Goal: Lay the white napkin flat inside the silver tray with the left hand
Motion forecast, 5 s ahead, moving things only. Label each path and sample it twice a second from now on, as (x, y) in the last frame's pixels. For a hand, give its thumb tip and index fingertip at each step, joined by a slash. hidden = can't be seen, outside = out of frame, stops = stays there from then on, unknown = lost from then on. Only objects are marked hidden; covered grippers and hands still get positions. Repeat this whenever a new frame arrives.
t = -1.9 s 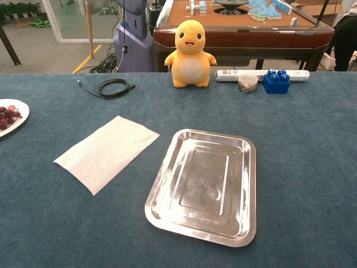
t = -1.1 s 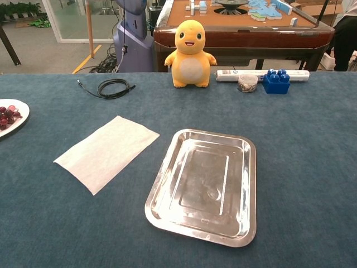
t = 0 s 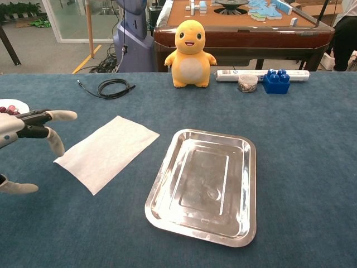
white napkin: (106, 152) (106, 152) (106, 152) (106, 152) (106, 152) (106, 152) (106, 152) (107, 152) (109, 149) (109, 147) (110, 146)
left robot hand: (37, 188)/(61, 155) (64, 184)/(81, 162) (70, 181)/(83, 165) (73, 181)/(83, 166) (73, 184)/(83, 166) (74, 184)/(85, 166) (79, 184)/(88, 167) (85, 181)/(89, 168) (88, 175)/(90, 169) (87, 171)/(88, 168) (91, 165)/(90, 163)

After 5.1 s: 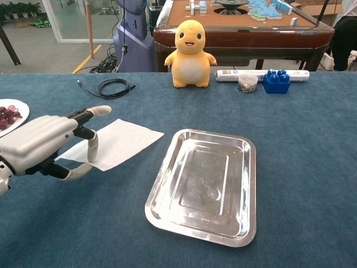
white napkin: (110, 145) (113, 146) (123, 154) (140, 167) (156, 181) (175, 190) (188, 191) (193, 190) (195, 186) (195, 181) (195, 181)
left robot hand: (92, 164)/(91, 162) (94, 162)/(93, 159) (102, 168)/(101, 165) (116, 183)/(116, 180) (131, 201)/(131, 198) (147, 213)/(147, 209) (159, 214)/(160, 212) (166, 216)/(167, 213) (167, 215)/(172, 207) (169, 216)/(193, 185) (165, 216)/(194, 180)

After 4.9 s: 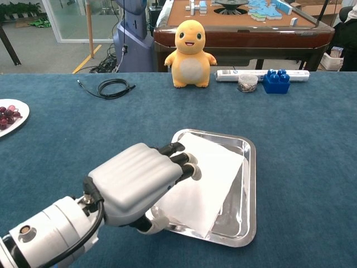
white napkin: (195, 181) (195, 181) (195, 181) (194, 181) (197, 184) (200, 184) (203, 184) stops
left robot hand: (167, 219)/(197, 179) (156, 200)/(182, 184) (151, 198)/(171, 200) (148, 195)/(166, 198) (156, 204)/(173, 206) (162, 207)/(178, 208) (167, 209)/(183, 210) (175, 211)/(190, 211) (178, 209)/(194, 210) (178, 198)/(197, 196) (120, 149)/(151, 138)

